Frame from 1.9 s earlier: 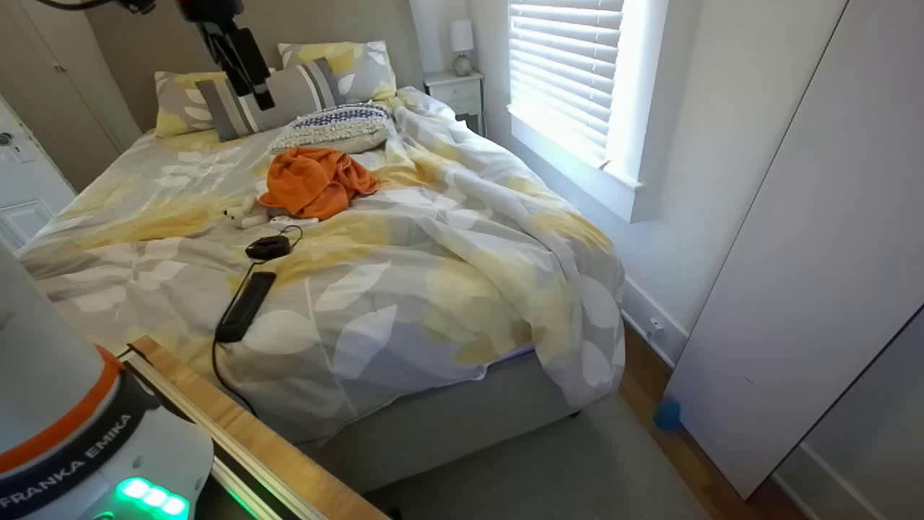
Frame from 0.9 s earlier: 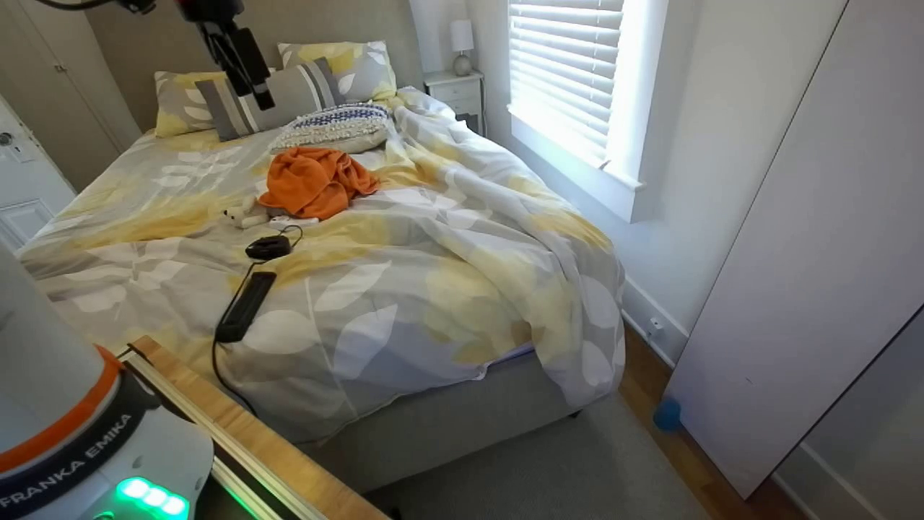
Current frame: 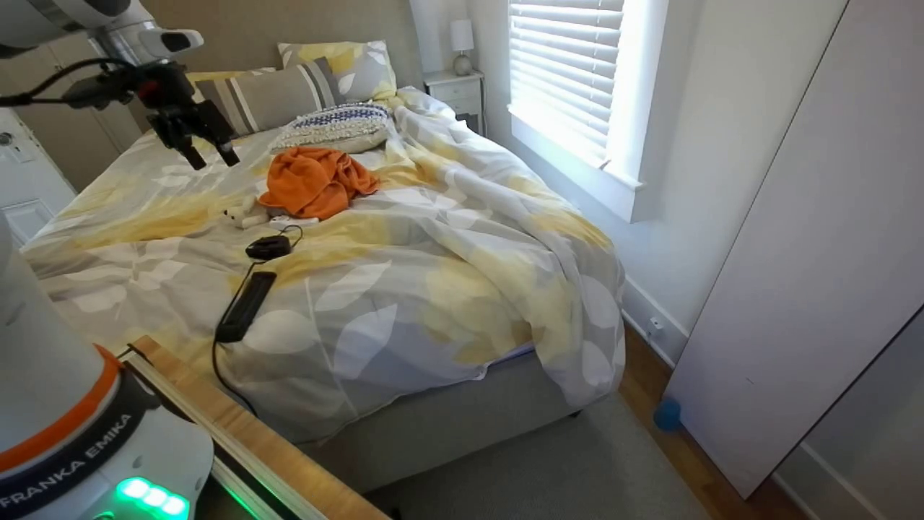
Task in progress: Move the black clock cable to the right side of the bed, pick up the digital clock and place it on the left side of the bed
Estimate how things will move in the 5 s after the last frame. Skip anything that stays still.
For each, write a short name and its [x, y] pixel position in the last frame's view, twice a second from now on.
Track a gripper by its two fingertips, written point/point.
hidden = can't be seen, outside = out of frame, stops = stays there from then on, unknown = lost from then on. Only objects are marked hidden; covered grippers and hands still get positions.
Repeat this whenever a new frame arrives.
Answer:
black clock cable: [225, 312] [225, 312] [225, 312] [225, 312] [225, 312] [225, 312] [225, 312] [226, 311] [230, 303] [242, 278] [257, 266]
gripper: [235, 164]/[204, 168] [285, 194]/[250, 199] [293, 208]/[257, 210] [283, 220]/[244, 222] [271, 239]/[229, 242] [267, 252]/[227, 255] [268, 261]/[239, 263] [269, 265]/[254, 266] [260, 251]/[259, 252] [274, 191]/[273, 191] [279, 185]/[277, 185]

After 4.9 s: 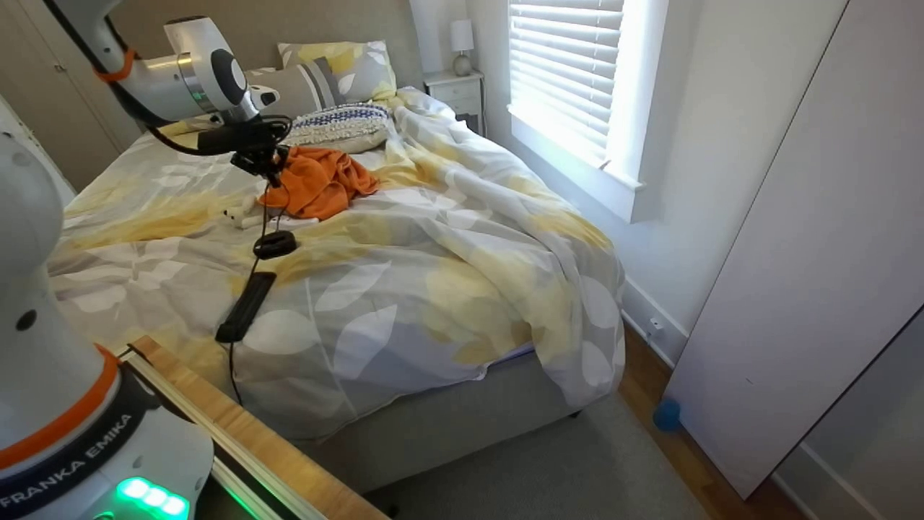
black digital clock: [274, 244] [324, 219] [434, 177] [405, 174] [429, 185] [444, 205] [425, 222] [411, 228] [404, 241] [417, 263] [421, 263]
black clock cable: [253, 269] [288, 247] [323, 222] [334, 203] [342, 202] [355, 210] [362, 225] [362, 242] [354, 255] [366, 277] [377, 279]
gripper: [279, 185]/[277, 185] [327, 146]/[325, 146] [396, 91]/[395, 92] [396, 65]/[396, 66] [388, 70]/[387, 71] [409, 87]/[408, 88] [408, 101]/[408, 102] [374, 101]/[373, 102] [362, 105]/[361, 107] [369, 148]/[368, 149] [371, 154]/[370, 155]

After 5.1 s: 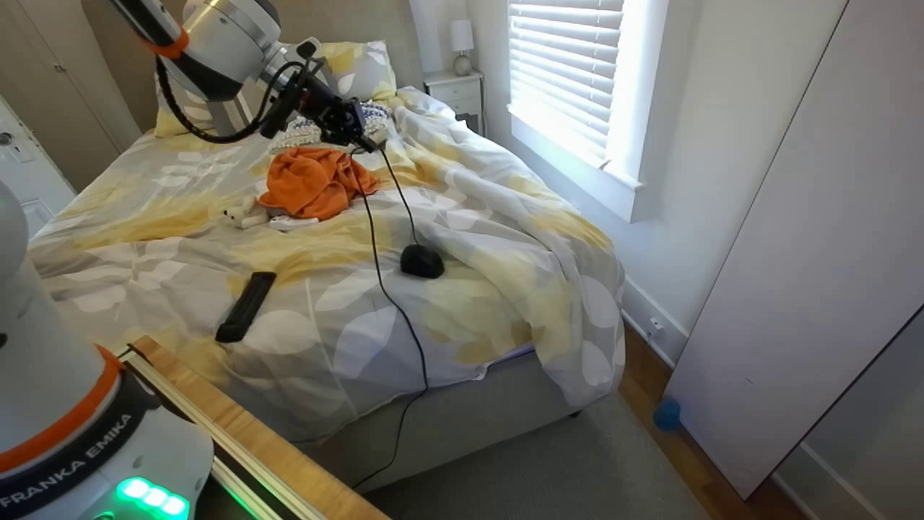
gripper: [374, 148]/[374, 149] [371, 155]/[370, 155] [355, 199]/[353, 199] [366, 197]/[348, 198] [390, 164]/[364, 176] [398, 174]/[368, 182] [408, 201]/[374, 203] [422, 217]/[390, 214] [416, 222]/[387, 214] [408, 233]/[389, 213] [419, 251]/[404, 227]

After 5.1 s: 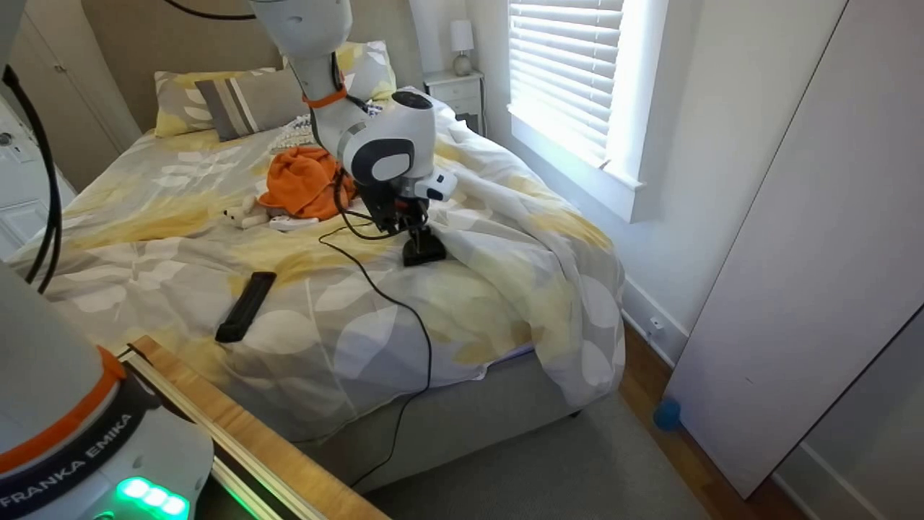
black digital clock: [423, 250] [423, 250] [401, 254] [376, 259] [352, 264] [308, 262] [264, 260] [237, 268] [184, 284] [157, 296] [149, 306]
black clock cable: [385, 296] [385, 296] [382, 295] [378, 294] [374, 293] [359, 283] [344, 273] [336, 274] [328, 281] stops
gripper: [419, 255]/[403, 232] [420, 263]/[404, 239] [430, 260]/[417, 242] [420, 267]/[408, 250] [357, 272]/[336, 261] [289, 266]/[259, 264] [276, 264]/[242, 265] [252, 271]/[216, 275] [201, 281]/[162, 292] [175, 295]/[138, 312] [161, 299]/[132, 319]

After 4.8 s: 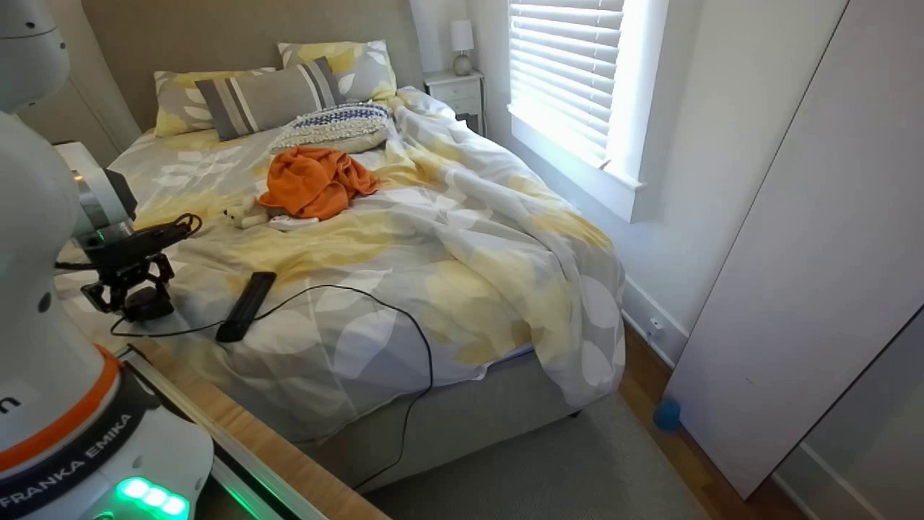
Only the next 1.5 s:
gripper: [164, 299]/[132, 318] [169, 282]/[135, 307] [205, 233]/[167, 254] [245, 220]/[201, 233]

